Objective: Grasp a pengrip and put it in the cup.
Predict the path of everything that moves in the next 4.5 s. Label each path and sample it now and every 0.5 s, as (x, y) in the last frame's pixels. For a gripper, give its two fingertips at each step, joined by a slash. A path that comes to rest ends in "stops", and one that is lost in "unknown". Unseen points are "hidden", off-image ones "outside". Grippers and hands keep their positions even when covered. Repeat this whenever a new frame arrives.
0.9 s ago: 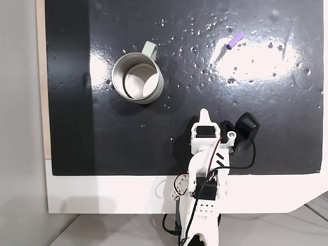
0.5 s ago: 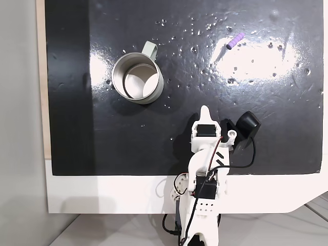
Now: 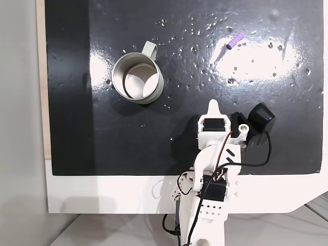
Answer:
gripper: (217, 101)/(217, 101) (229, 74)/(229, 61) (239, 62)/(234, 43) (246, 50)/(237, 32) (240, 46)/(230, 32) (238, 45)/(236, 42) (233, 52)/(233, 51) (208, 51)/(208, 49) (164, 60)/(164, 58) (133, 68)/(133, 67)

